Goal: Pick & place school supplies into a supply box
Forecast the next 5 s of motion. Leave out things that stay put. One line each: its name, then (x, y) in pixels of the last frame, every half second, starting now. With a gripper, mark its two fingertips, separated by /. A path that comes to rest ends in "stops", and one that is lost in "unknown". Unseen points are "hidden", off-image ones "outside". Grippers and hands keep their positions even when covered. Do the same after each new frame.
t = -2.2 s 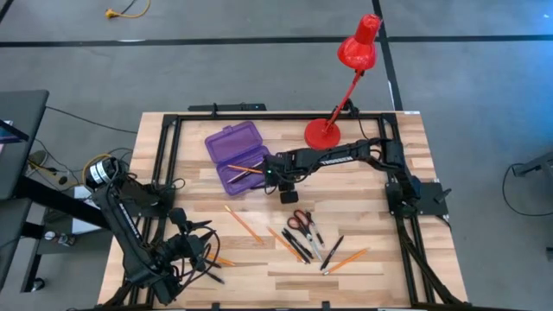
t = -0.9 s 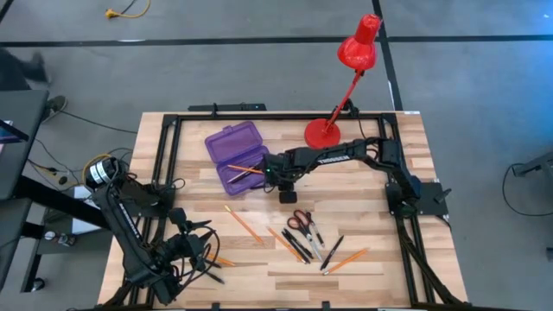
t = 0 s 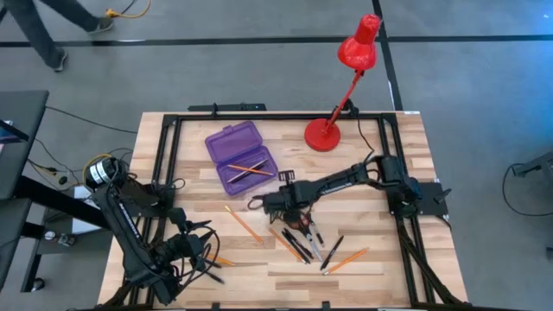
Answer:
black pen: (278, 195) (270, 190) (260, 182) (251, 180) (248, 181) stops
robot's left gripper: (211, 221)/(214, 229) (211, 221)/(214, 229) (211, 221)/(214, 229) (211, 221)/(214, 228) (211, 221)/(214, 228) (211, 221)/(214, 228) (215, 217)/(216, 223) (237, 213)/(235, 219) (244, 217)/(241, 222) stops
robot's right gripper: (285, 198)/(285, 197) (283, 193)/(283, 192) (271, 174)/(271, 172) (263, 166)/(263, 164) (260, 168)/(260, 165) (258, 168)/(257, 161) (266, 194)/(264, 186) (291, 221)/(289, 213) (307, 226)/(306, 218) (309, 229)/(308, 222) (310, 231)/(310, 223)

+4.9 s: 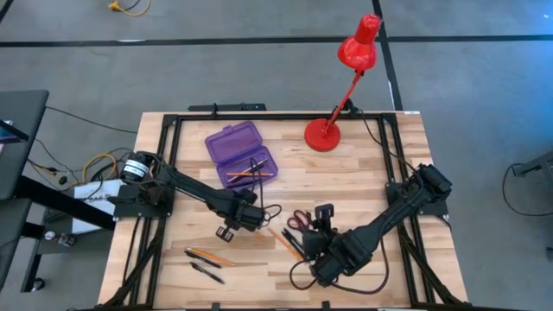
orange pencil: (245, 225) (247, 225) (242, 219) (240, 206) (247, 180) (248, 171) (247, 167) stops
robot's left gripper: (242, 217)/(240, 221) (239, 218)/(239, 218) (237, 216)/(237, 216) (228, 204)/(228, 204) (232, 178)/(232, 178) (242, 164)/(242, 164) (241, 161)/(242, 165) (246, 179)/(247, 185) (233, 205)/(235, 211) (225, 209)/(227, 216) (225, 209)/(227, 216)
robot's right gripper: (310, 231)/(310, 223) (310, 227)/(310, 220) (309, 225)/(309, 218) (308, 218)/(308, 211) (307, 214)/(307, 207) (307, 213)/(307, 206) (306, 208)/(306, 201) (313, 204)/(315, 197) (312, 213)/(315, 207) (309, 226)/(313, 219) (312, 230)/(318, 221)

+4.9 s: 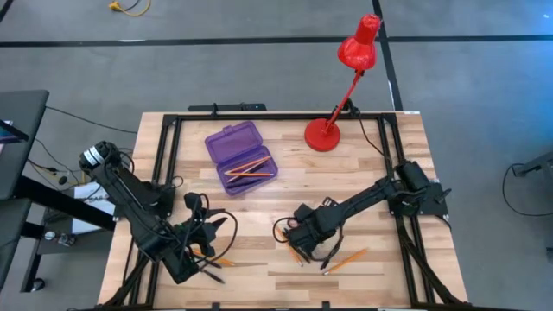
orange pencil: (288, 244) (288, 244) (284, 249) (281, 252) stops
black and gray pen: hidden hidden hidden hidden hidden (294, 188) (278, 180) (262, 171) (254, 170) (251, 173) (249, 176)
robot's left gripper: (225, 209)/(227, 216) (225, 207)/(227, 214) (225, 207)/(227, 214) (217, 213)/(217, 220) (211, 211)/(212, 217) (211, 209)/(213, 215) (209, 211)/(210, 218) stops
robot's right gripper: (313, 229)/(319, 219) (315, 231)/(319, 224) (316, 228)/(317, 228) (313, 217)/(313, 216) (303, 204)/(303, 204) (295, 186)/(295, 185) (281, 185)/(281, 184) (257, 169)/(257, 168) (251, 164)/(251, 163) (246, 169)/(246, 168) (252, 168)/(252, 162)

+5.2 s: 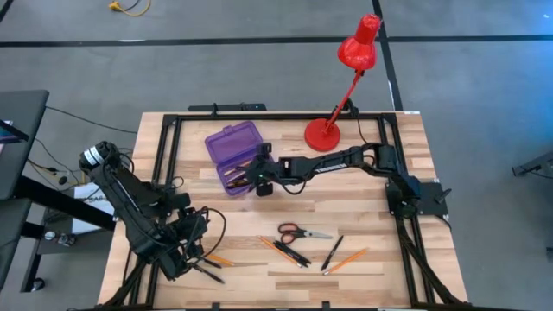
orange pencil: (211, 257) (211, 257) (211, 257) (211, 257) (211, 257) (212, 249) (213, 242) hidden hidden (216, 210) (237, 177)
robot's left gripper: (208, 212)/(209, 219) (206, 213)/(208, 220) (211, 225)/(211, 232) (212, 244)/(211, 251) (209, 250)/(208, 257) (210, 248)/(209, 254) (217, 235)/(215, 242) (218, 232)/(218, 233) (218, 221)/(218, 221) (221, 210)/(221, 210) (237, 174)/(237, 174)
robot's right gripper: (252, 169)/(252, 161) (272, 164)/(273, 155) (286, 171)/(286, 164) (294, 203)/(294, 195) (294, 205)/(295, 198) (294, 204)/(294, 197) (293, 204)/(294, 197) (294, 203)/(295, 196) (294, 201)/(295, 194) (293, 198)/(295, 192) (293, 194)/(294, 187)

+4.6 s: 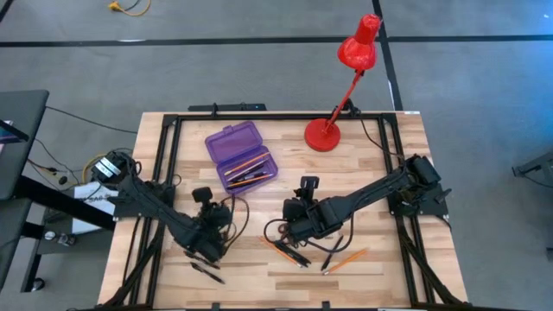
orange pencil: (216, 210) (242, 169) (246, 162) (245, 162) (245, 162) (246, 163) (246, 163) (246, 163) (246, 163) (250, 163) (249, 168)
robot's left gripper: (224, 203)/(224, 203) (243, 171)/(243, 171) (250, 159)/(250, 159) (241, 162)/(241, 162) (241, 160)/(242, 162) (240, 156)/(242, 159) (250, 160)/(251, 164) (249, 157)/(250, 161) (250, 159)/(251, 163) (251, 161)/(252, 163) (249, 165)/(249, 165)

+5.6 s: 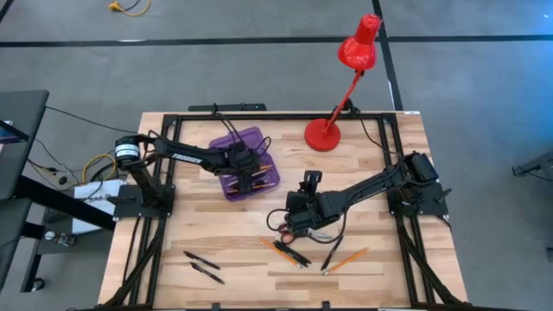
black pen: (332, 253) (332, 253) (332, 253) hidden (332, 253) (332, 253) (332, 252) (332, 250) (325, 239) (316, 223) (307, 206)
orange pencil: (347, 261) (347, 261) (347, 261) hidden (347, 261) (347, 261) hidden (335, 253) (329, 242) (318, 224) (308, 205)
robot's left gripper: (249, 165)/(251, 172) (246, 169)/(247, 177) (236, 206)/(236, 216) (227, 216)/(228, 226) stops
robot's right gripper: (299, 190)/(300, 184) (299, 188)/(301, 182) (302, 209)/(302, 202) (329, 256)/(327, 249) (339, 268)/(337, 261) (336, 272)/(334, 265) (336, 269)/(335, 265) (328, 259)/(328, 259) (319, 243)/(319, 243) (316, 234)/(316, 234) (303, 207)/(303, 207)

